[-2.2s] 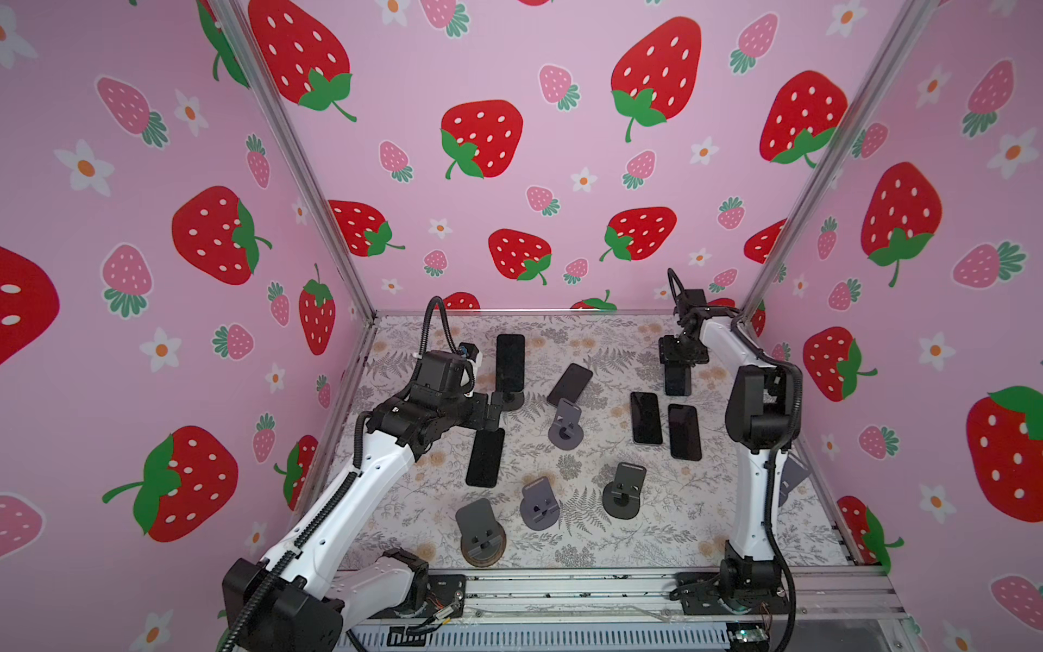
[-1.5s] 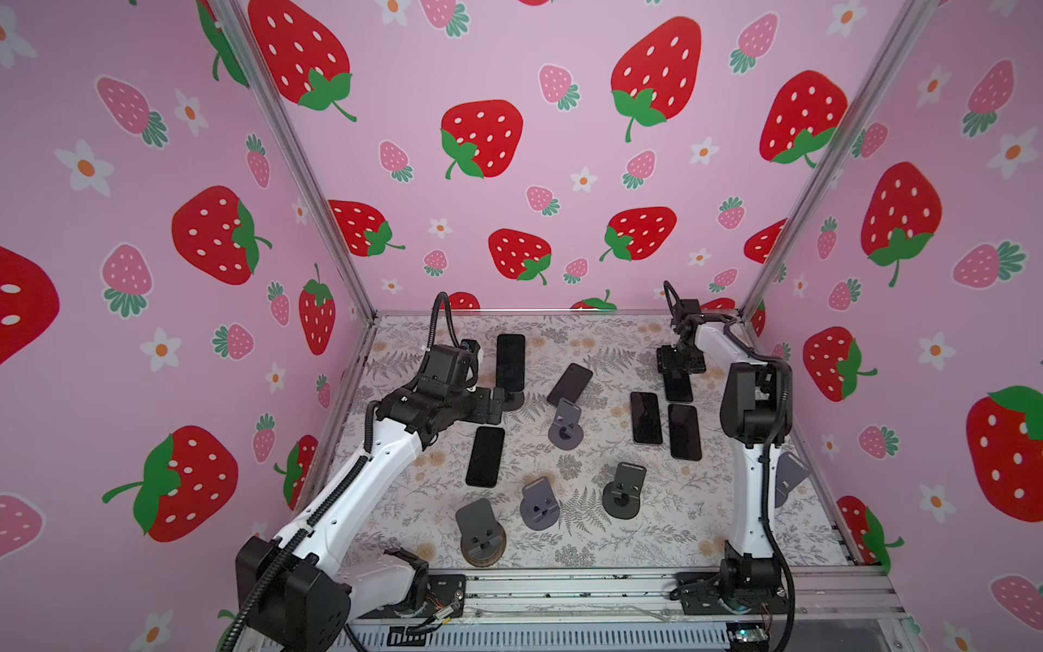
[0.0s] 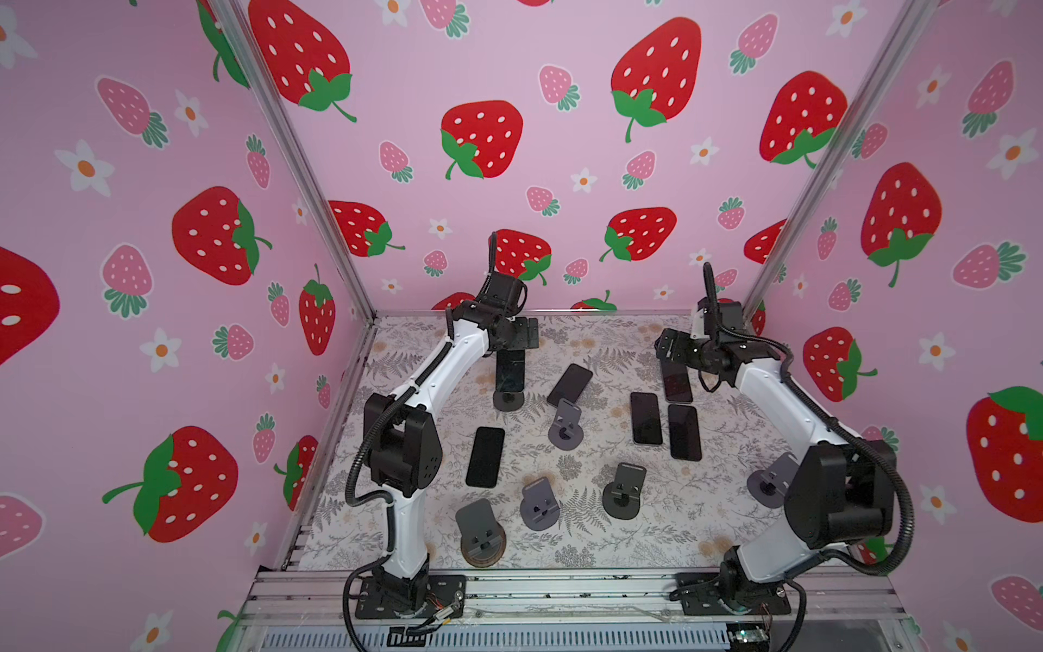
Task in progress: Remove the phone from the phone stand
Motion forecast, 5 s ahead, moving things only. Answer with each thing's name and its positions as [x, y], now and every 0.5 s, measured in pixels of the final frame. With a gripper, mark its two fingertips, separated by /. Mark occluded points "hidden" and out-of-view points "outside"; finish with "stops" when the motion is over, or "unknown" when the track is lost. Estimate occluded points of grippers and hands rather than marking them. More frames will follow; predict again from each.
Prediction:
black phone: [510, 362] [510, 362] [510, 362] [510, 362] [510, 362] [510, 362] [510, 362] [510, 361] [509, 360] [504, 352] [479, 367]
robot's left gripper: [496, 336]/[533, 333] [494, 339]/[530, 338] [494, 341]/[530, 341] [501, 345]/[526, 344] [495, 346]/[529, 343] [493, 342]/[527, 340] [497, 342]/[529, 340] [499, 344]/[526, 342] [498, 343]/[525, 341] [493, 328]/[522, 326] [467, 342]/[496, 338]
robot's right gripper: [656, 343]/[692, 354] [658, 333]/[693, 344] [661, 332]/[698, 343] [661, 333]/[698, 344] [661, 333]/[698, 344] [659, 335]/[696, 345] [653, 333]/[687, 344] [652, 331]/[686, 343] [653, 328]/[687, 340] [658, 321]/[692, 333] [671, 309]/[706, 323]

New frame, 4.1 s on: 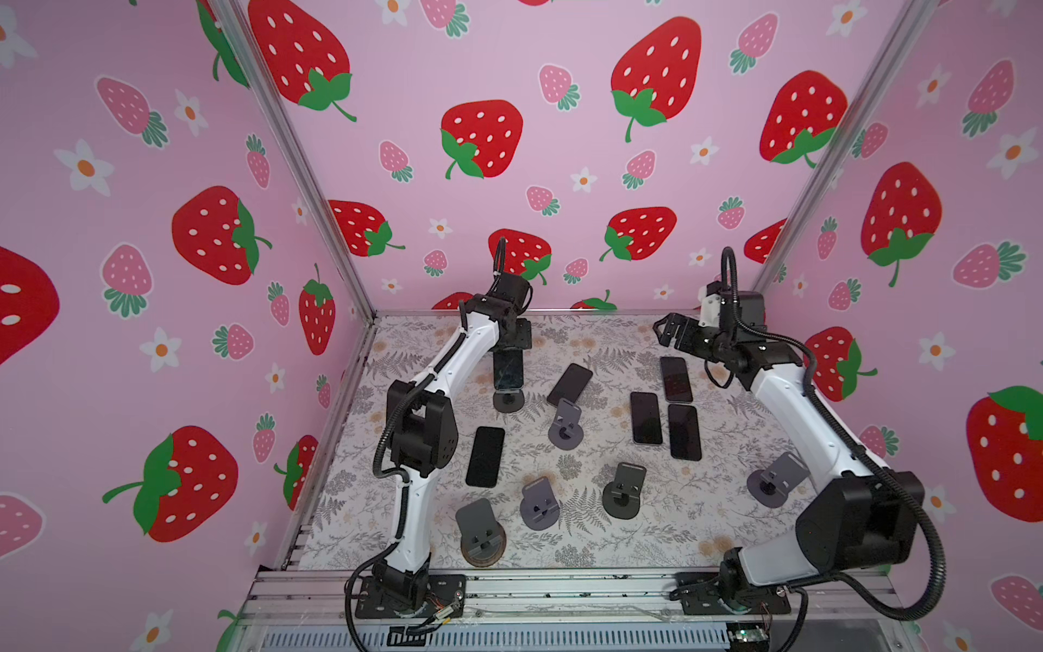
black phone: [508, 360] [499, 355] [476, 369] [466, 383] [471, 394] stops
robot's left gripper: [498, 339]/[525, 337] [493, 329]/[522, 327] [458, 348]/[486, 344] [456, 365]/[482, 361] [462, 375]/[487, 372] [464, 377]/[489, 373] [465, 377]/[489, 373] [465, 380]/[490, 376] [465, 378]/[491, 374] [455, 347]/[485, 340] [421, 394]/[459, 383]
robot's right gripper: [655, 326]/[689, 337] [658, 320]/[692, 332] [673, 306]/[708, 320] [677, 294]/[712, 311] [682, 285]/[715, 303] [677, 287]/[707, 307] [673, 296]/[702, 316] [672, 298]/[701, 318] [672, 298]/[701, 317] [681, 317]/[717, 334] [684, 367]/[726, 374]

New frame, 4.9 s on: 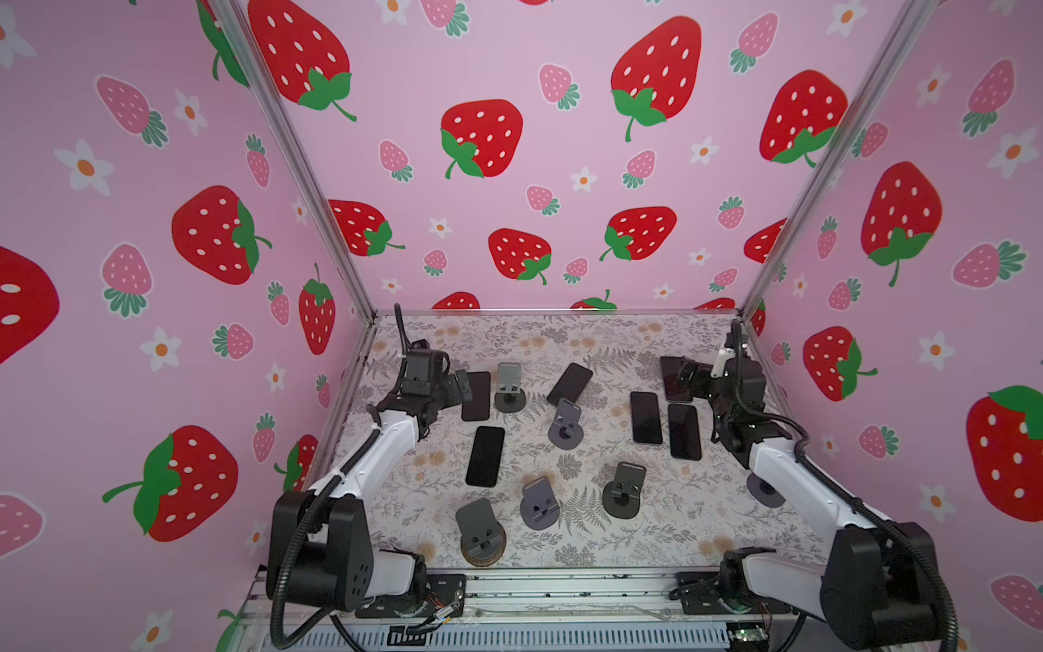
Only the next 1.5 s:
robot's left gripper: [426, 391]/[463, 380] [413, 405]/[454, 403] stops
robot's right gripper: [684, 359]/[725, 367] [685, 402]/[727, 403] stops

